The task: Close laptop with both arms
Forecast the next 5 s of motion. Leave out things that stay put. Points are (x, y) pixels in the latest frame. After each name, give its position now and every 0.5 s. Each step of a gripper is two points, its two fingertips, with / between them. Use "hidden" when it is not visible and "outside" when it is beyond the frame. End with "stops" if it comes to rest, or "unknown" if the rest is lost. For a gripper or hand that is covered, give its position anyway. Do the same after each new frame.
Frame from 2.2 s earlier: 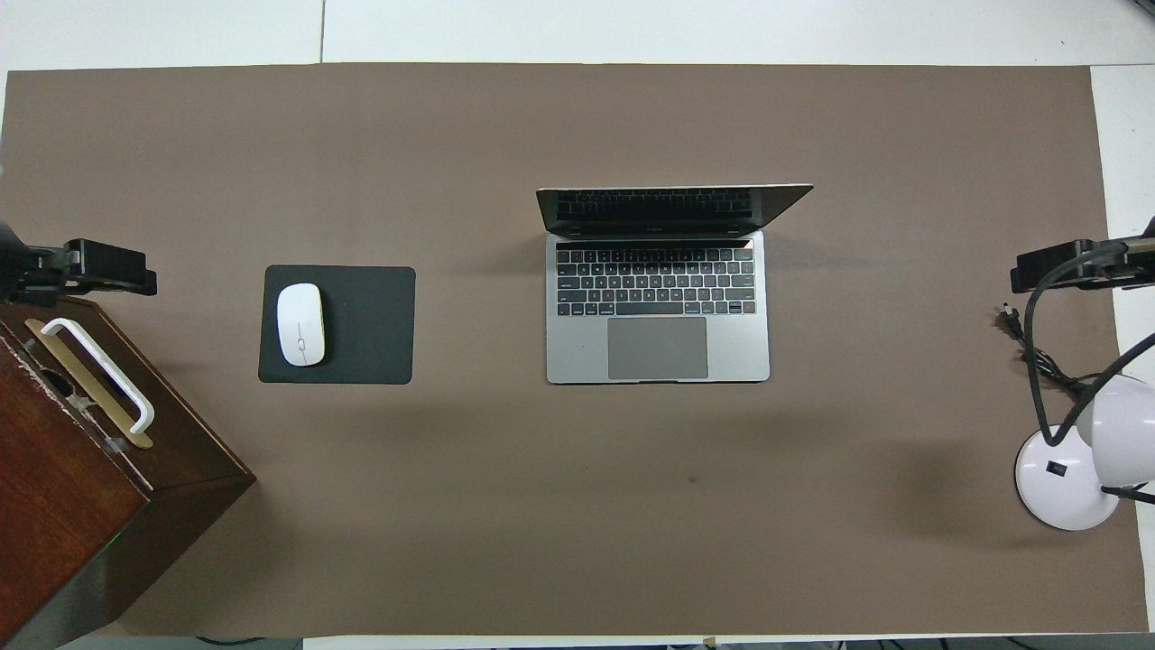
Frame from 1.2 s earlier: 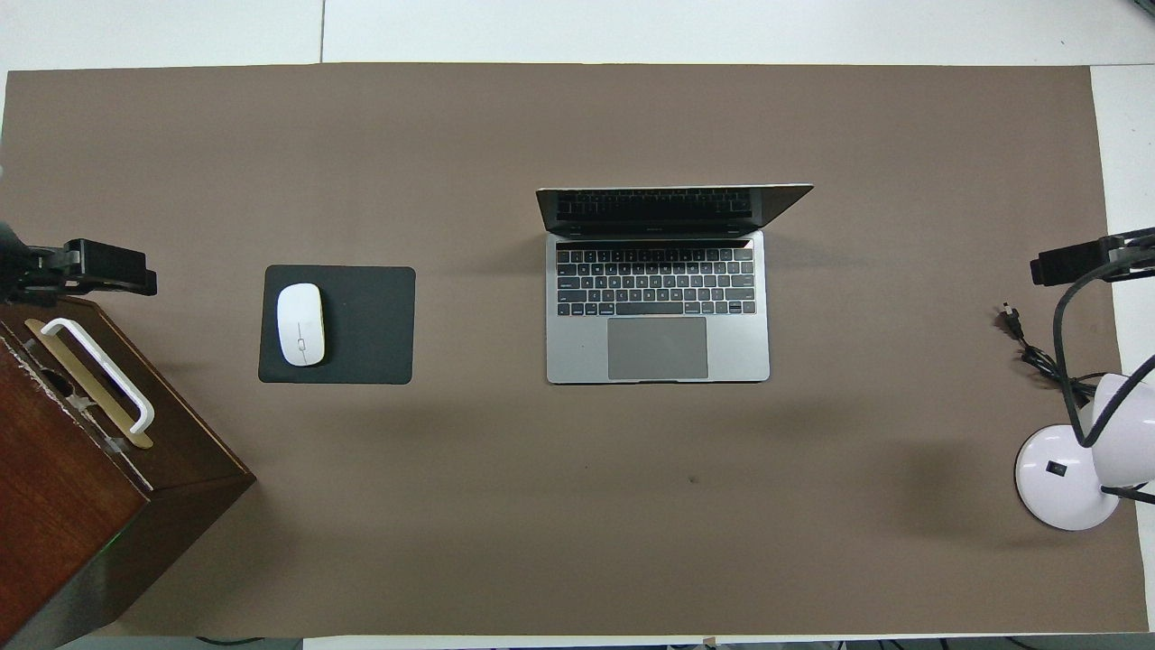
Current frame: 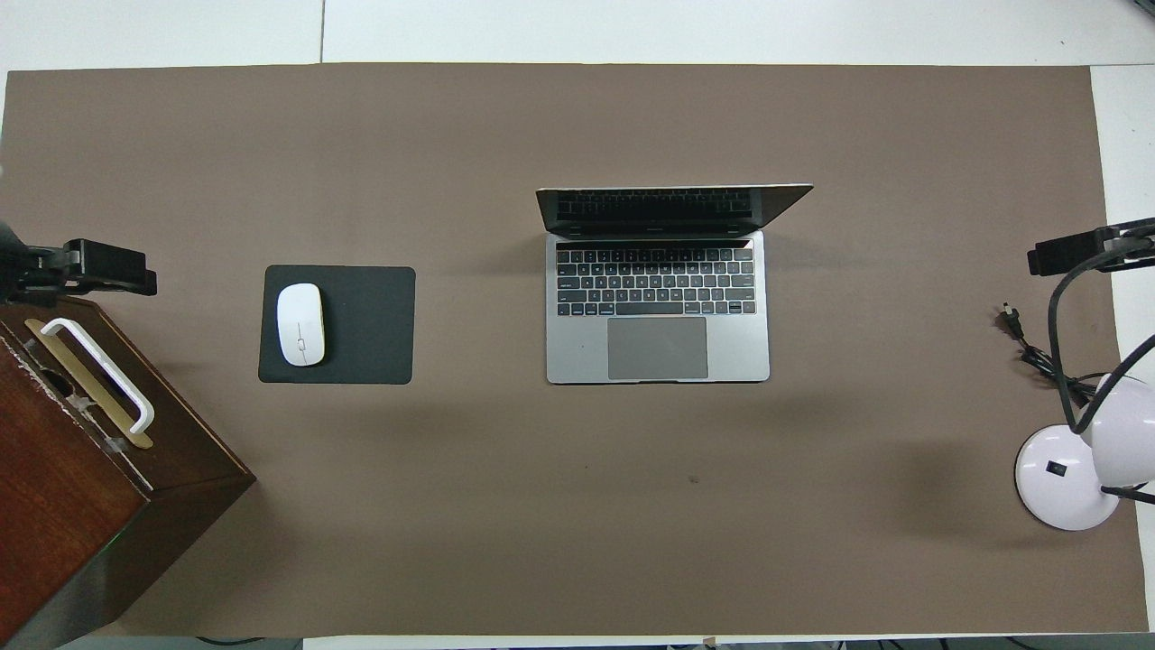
robot's left gripper: (143, 281)/(48, 294) (142, 281)/(48, 294) (142, 280)/(47, 293) (142, 280)/(47, 293) (112, 268)/(79, 273) (83, 261)/(82, 261) (144, 260)/(143, 260) (264, 259)/(264, 259) (353, 295)/(352, 295) (415, 324)/(415, 324) (476, 331)/(475, 331)
robot's right gripper: (1138, 247)/(1037, 260) (1135, 231)/(1035, 245) (1132, 182)/(1031, 198) (1067, 91)/(990, 109) (970, 4)/(906, 20) (863, 4)/(776, 22) (802, 17)/(755, 25) (737, 37)/(736, 37) (730, 80)/(730, 80) (724, 112)/(723, 112) (726, 150)/(725, 151)

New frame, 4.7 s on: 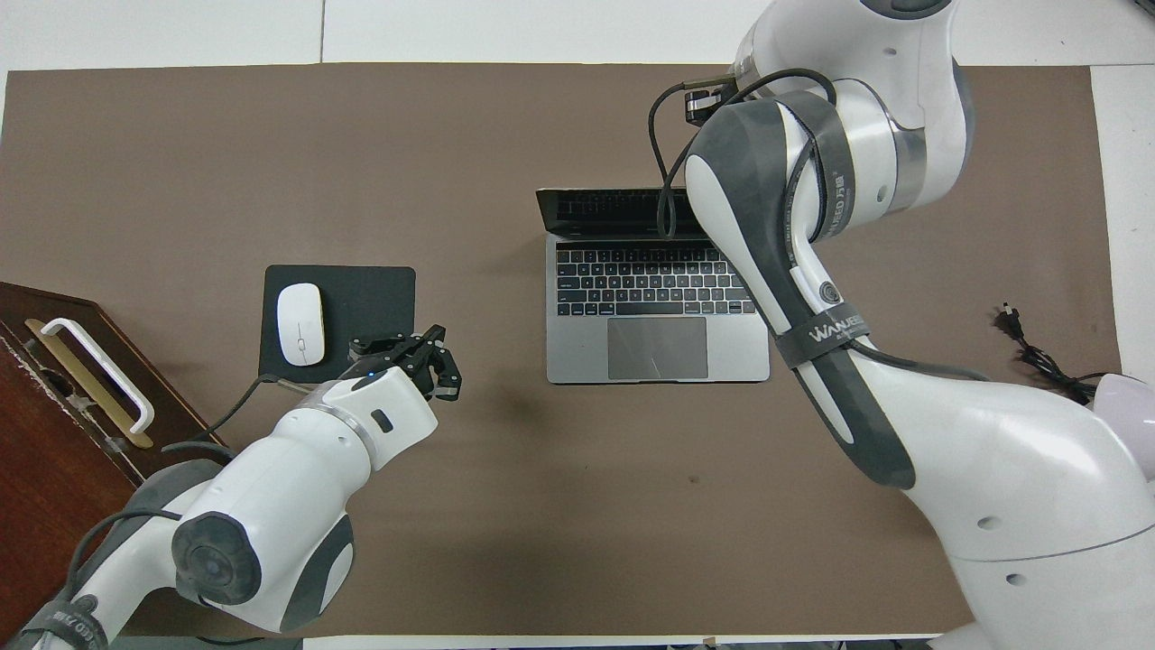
silver laptop: (661, 282) (661, 283) (661, 289) (661, 295) (660, 301) stops
robot's left gripper: (441, 328)/(440, 328) (485, 335)/(485, 334) (523, 340)/(523, 339) (550, 344)/(550, 343) stops
robot's right gripper: (724, 126)/(723, 126) (726, 161)/(725, 161) (737, 190)/(736, 190) (741, 197)/(741, 197) (743, 214)/(742, 214) (743, 229)/(742, 229) (711, 242)/(710, 242) (695, 242)/(694, 241) (679, 259)/(678, 259) (671, 267)/(670, 267) (667, 273)/(666, 273)

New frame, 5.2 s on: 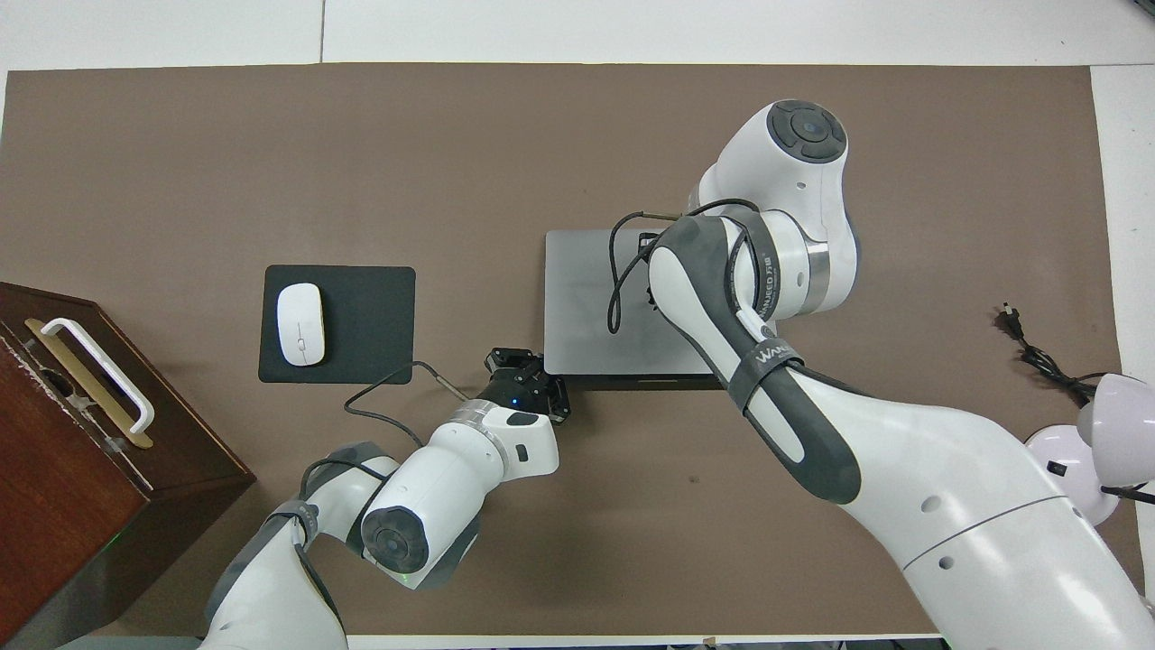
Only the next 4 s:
robot's left gripper: (556, 350)/(556, 349) (556, 350)/(556, 349) (555, 349)/(554, 348) (553, 348)/(553, 347) (553, 348)/(552, 347) (543, 352)/(542, 351) (522, 359)/(521, 359) (481, 372)/(481, 371) (425, 364)/(424, 364)
robot's right gripper: (666, 274)/(665, 274) (674, 265)/(673, 265) (836, 223)/(780, 211) (1132, 191)/(1031, 192) outside/(1115, 294) outside/(1109, 294) outside/(1117, 297) outside/(1124, 299) outside/(1125, 303)

